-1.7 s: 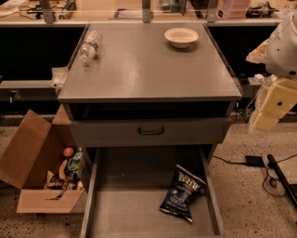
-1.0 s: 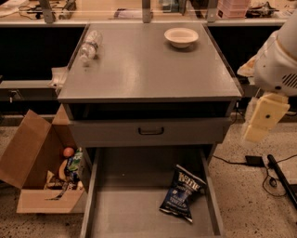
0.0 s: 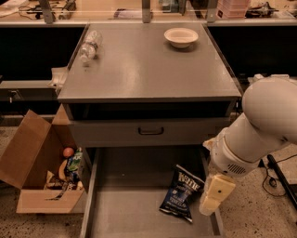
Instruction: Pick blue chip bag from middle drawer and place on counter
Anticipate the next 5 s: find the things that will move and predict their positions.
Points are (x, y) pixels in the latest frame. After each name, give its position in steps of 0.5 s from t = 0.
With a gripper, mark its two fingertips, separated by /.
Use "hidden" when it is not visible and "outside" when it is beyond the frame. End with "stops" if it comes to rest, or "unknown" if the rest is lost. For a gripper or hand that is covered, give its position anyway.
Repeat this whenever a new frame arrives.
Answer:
blue chip bag: (182, 193) (182, 193) (182, 193) (182, 193) (182, 193) (181, 195) (178, 201) (178, 205) (181, 196) (185, 186) (191, 178)
robot gripper: (205, 213)/(204, 144) (204, 212)/(202, 145) (201, 212)/(197, 150) (196, 211)/(190, 157) (193, 212)/(187, 164) (190, 212)/(185, 171) (187, 209)/(182, 180) (187, 200)/(184, 185) (192, 191)/(190, 179) (199, 182)/(197, 170) (207, 174)/(205, 161)

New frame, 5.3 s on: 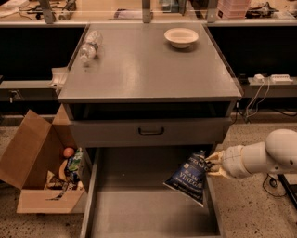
blue chip bag: (191, 178) (196, 158) (207, 124) (211, 109) (205, 91) (182, 70) (164, 55) (167, 50) (170, 48) (170, 58) (169, 69)
robot gripper: (207, 173)/(205, 161) (214, 156)/(213, 142) (229, 126)/(228, 111) (232, 114)/(236, 98) (220, 97)/(228, 82) (196, 77)/(206, 63) (179, 62)/(189, 49) (179, 58)/(190, 46) (181, 57)/(192, 45) (181, 60)/(191, 43) (180, 66)/(198, 36)

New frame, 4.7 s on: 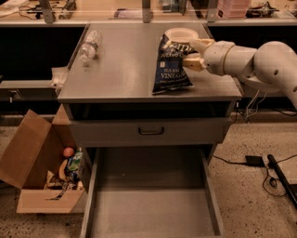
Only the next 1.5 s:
blue chip bag: (173, 65) (167, 71) (167, 73) (168, 73)
robot gripper: (183, 62)/(190, 42) (178, 69)/(202, 34) (177, 68)/(207, 30) (178, 66)/(207, 28)

